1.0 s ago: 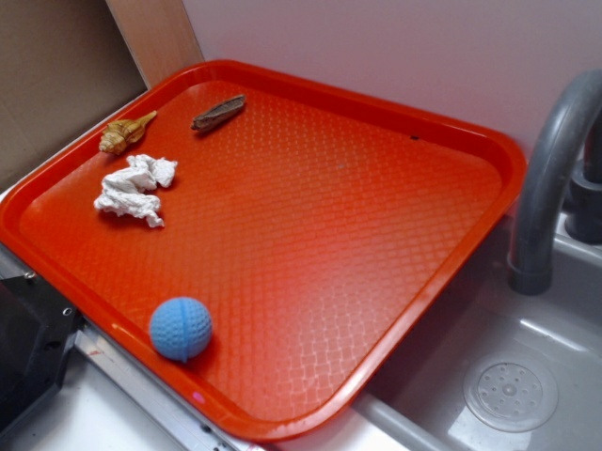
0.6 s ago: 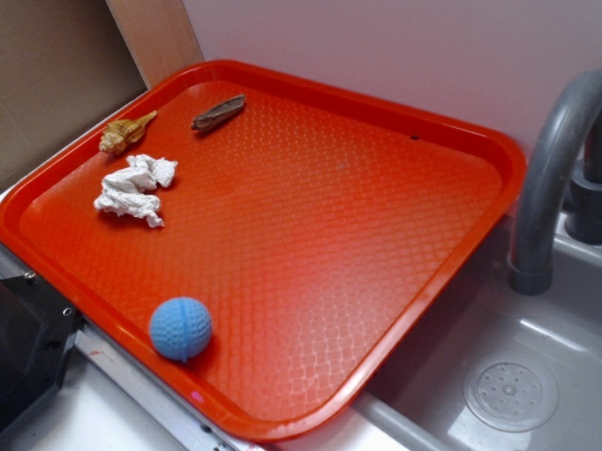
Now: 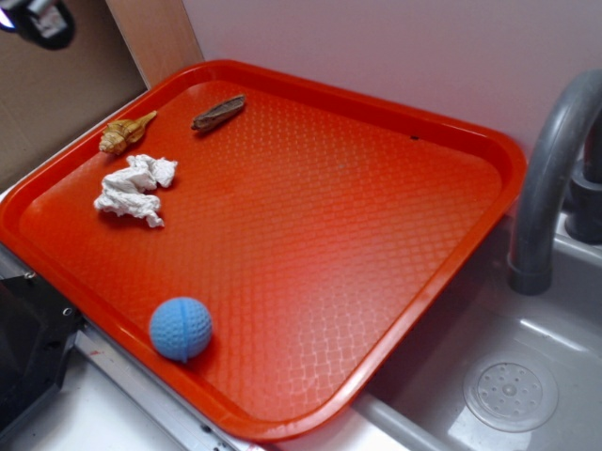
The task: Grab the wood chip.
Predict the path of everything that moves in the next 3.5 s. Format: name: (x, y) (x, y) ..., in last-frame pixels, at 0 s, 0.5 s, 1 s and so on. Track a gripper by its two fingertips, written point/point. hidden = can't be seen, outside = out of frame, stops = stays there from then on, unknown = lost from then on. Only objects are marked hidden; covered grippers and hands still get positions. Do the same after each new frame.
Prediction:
brown wood chip: (218, 113) (218, 113) (218, 113) (218, 113) (218, 113) (218, 113) (192, 100) (132, 47)
robot's right gripper: (35, 13)/(72, 26) (104, 43)/(151, 61) (164, 83)/(208, 102) (195, 103)/(236, 119) (219, 113)/(251, 127) (226, 118)/(246, 130) (205, 98)/(223, 110) (150, 48)/(168, 60)

